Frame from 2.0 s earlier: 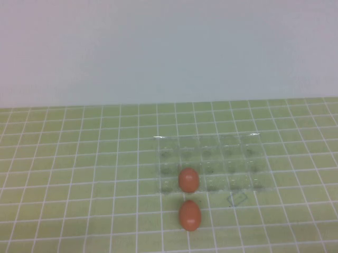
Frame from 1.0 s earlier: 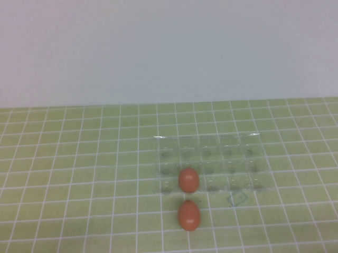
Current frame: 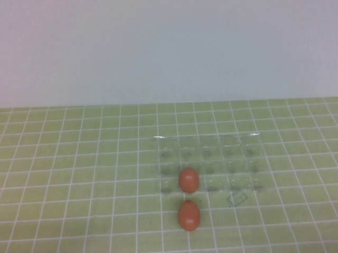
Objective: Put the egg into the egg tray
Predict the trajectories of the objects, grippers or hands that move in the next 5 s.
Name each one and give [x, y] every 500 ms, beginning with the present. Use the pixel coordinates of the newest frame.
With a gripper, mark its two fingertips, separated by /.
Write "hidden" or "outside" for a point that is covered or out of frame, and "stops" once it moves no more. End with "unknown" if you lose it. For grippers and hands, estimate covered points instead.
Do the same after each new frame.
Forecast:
brown egg: [189, 216] [189, 216] [189, 216] [189, 216] [189, 216] [189, 216] [189, 216] [188, 216] [177, 207] [189, 181] [206, 151]
robot's right gripper: outside outside outside [239, 208]/[257, 201] [178, 211]/[208, 205] [174, 218]/[204, 212] [173, 212]/[199, 207] [173, 213]/[195, 208] [165, 210]/[185, 204] [156, 162]/[176, 155] [192, 150]/[212, 144]

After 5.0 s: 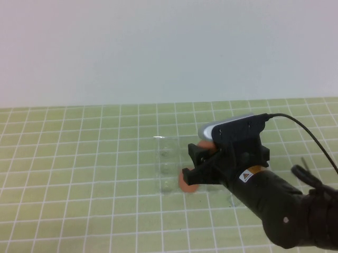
brown egg: [206, 151] [210, 166] [213, 170] [214, 171] stops
robot's right gripper: [192, 150]/[212, 144] [197, 167]/[216, 160] [202, 167]/[221, 161] [202, 168]/[222, 163] [203, 169]/[222, 164] [202, 170]/[223, 164] [201, 172]/[224, 165] [198, 135]/[223, 129] [253, 43]/[254, 43] [261, 45]/[261, 45] outside

